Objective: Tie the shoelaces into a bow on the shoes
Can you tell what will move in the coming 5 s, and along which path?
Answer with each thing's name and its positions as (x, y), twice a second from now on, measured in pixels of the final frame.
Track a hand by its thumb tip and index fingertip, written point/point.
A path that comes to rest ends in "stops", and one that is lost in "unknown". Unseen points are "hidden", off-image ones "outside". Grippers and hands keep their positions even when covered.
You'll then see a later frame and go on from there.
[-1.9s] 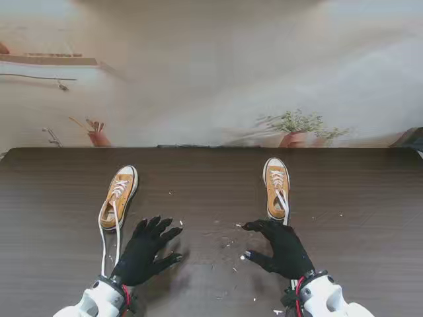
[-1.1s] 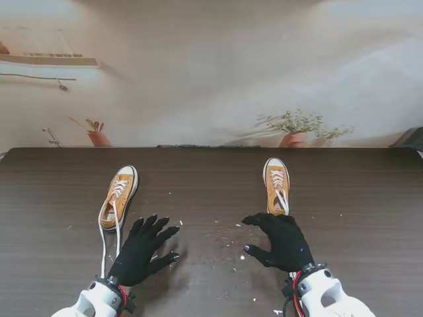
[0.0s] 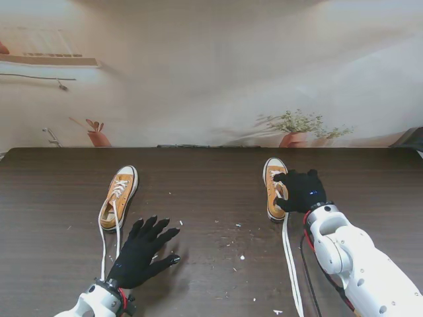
orange canvas sneaker: (276, 190) (276, 190) (276, 190) (276, 190) (270, 199) (249, 208) (222, 220) (213, 225) (208, 222) stops
white shoelace: (286, 228) (286, 228) (287, 228) (287, 228) (283, 235) (265, 242) (239, 249) (228, 247) (224, 244) stops
left black-gloved robot hand: (179, 259)/(179, 230) (180, 259)/(180, 230) (180, 260)/(180, 230) (179, 260)/(179, 230) (177, 260)/(177, 230) (176, 260)/(176, 230) (175, 260)/(175, 229) (175, 260)/(175, 228) (174, 259)/(173, 227) (168, 253)/(168, 224) (163, 247)/(163, 221)
right black-gloved robot hand: (276, 201)/(274, 178) (276, 201)/(272, 181) (276, 201)/(266, 180) (275, 200)/(264, 184) (269, 208)/(258, 195) (248, 214)/(239, 203) (218, 226)/(211, 214) (207, 235)/(199, 222) (201, 239)/(192, 220) (204, 240)/(198, 217) (218, 239)/(213, 216)

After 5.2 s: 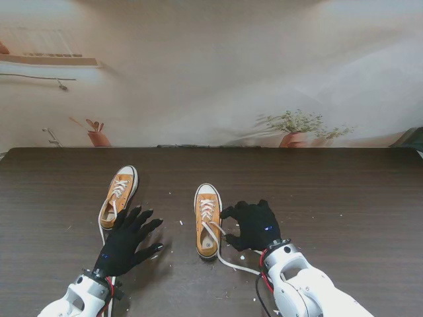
left black-gloved robot hand: (163, 246)/(162, 221) (166, 247)/(165, 221) (166, 247)/(165, 222) (166, 248)/(166, 223) (167, 248)/(167, 224) (167, 249)/(167, 224) (168, 249)/(168, 224) (168, 249)/(168, 224) (168, 248)/(169, 223) (171, 249)/(173, 225) (179, 248)/(184, 227)
right black-gloved robot hand: (225, 238)/(221, 216) (234, 243)/(229, 223) (231, 246)/(225, 226) (228, 236)/(224, 220) (225, 227)/(223, 214) (221, 222)/(221, 213) (218, 223)/(221, 215) (219, 225)/(222, 217) (220, 226)/(223, 220) stops

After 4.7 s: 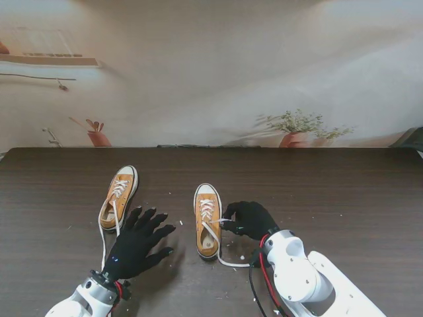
left black-gloved robot hand: (172, 250)/(175, 227) (185, 247)/(191, 228) (197, 240)/(205, 222) (205, 233)/(213, 217) (207, 230)/(215, 217) (208, 229)/(216, 219) (206, 227)/(214, 218) (200, 221)/(206, 211) (183, 214)/(189, 202) (159, 210)/(163, 196) (133, 206)/(133, 191)
right black-gloved robot hand: (221, 225)/(224, 218) (223, 224)/(226, 217) (225, 225)/(228, 218) (227, 226)/(231, 219) (229, 228)/(232, 221) (229, 229)/(232, 223) (230, 230)/(233, 224) (229, 230)/(232, 225) (228, 231)/(230, 226) (226, 232)/(228, 227) (223, 233)/(226, 228)

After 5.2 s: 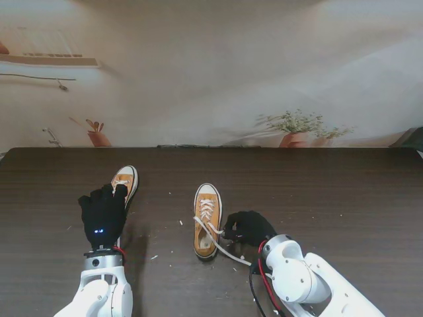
white shoelace: (219, 235) (219, 235) (219, 235) (219, 235) (220, 235) (219, 236) (216, 234) (210, 231) stops
left black-gloved robot hand: (124, 205)/(124, 189) (152, 221)/(148, 203) (186, 234)/(185, 216) (197, 230)/(204, 213) (202, 228)/(210, 219) (196, 227)/(200, 218) (185, 221)/(188, 211) (171, 210)/(173, 201) (171, 207)/(174, 198) (174, 206)/(175, 197) (172, 207)/(171, 196)
right black-gloved robot hand: (223, 234)/(225, 228) (223, 234)/(225, 228) (223, 234)/(225, 228) (225, 234)/(228, 229) (227, 234)/(230, 229) (228, 235)/(230, 230) (228, 235)/(230, 230) (226, 235)/(229, 230) (228, 230)/(231, 225) (233, 224)/(236, 219) (235, 222)/(238, 216)

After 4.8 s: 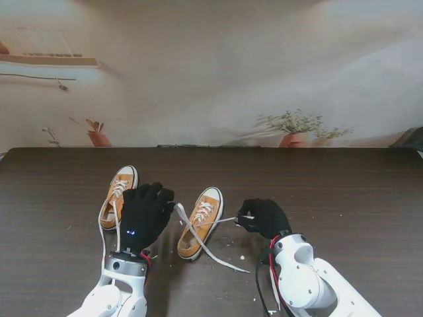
left black-gloved robot hand: (173, 205)/(172, 195) (171, 211)/(168, 198) (172, 218)/(168, 202) (181, 225)/(177, 209) (182, 229)/(181, 216) (184, 230)/(186, 220) (184, 229)/(185, 221) (183, 225)/(183, 217) (182, 219)/(182, 212) (178, 215)/(178, 208) (169, 209)/(169, 202)
right black-gloved robot hand: (236, 221)/(239, 215) (233, 224)/(236, 219) (231, 228)/(235, 222) (233, 229)/(237, 224) (232, 231)/(235, 226) (231, 232)/(234, 227) stops

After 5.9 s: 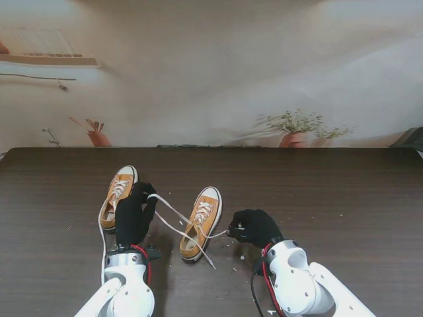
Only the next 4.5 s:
left black-gloved robot hand: (154, 198)/(153, 192) (163, 197)/(161, 191) (168, 194)/(165, 188) (164, 188)/(161, 181) (165, 190)/(163, 181) (179, 210)/(180, 196) (196, 228)/(203, 209) (202, 231)/(211, 207) (208, 232)/(208, 214) (206, 231)/(204, 219)
right black-gloved robot hand: (227, 233)/(230, 228) (227, 234)/(230, 229) (227, 235)/(230, 229) (228, 235)/(231, 230) (229, 234)/(231, 228) (227, 230)/(230, 223) (221, 224)/(223, 217) (211, 222)/(213, 214) (206, 217)/(208, 209) (209, 213)/(206, 204)

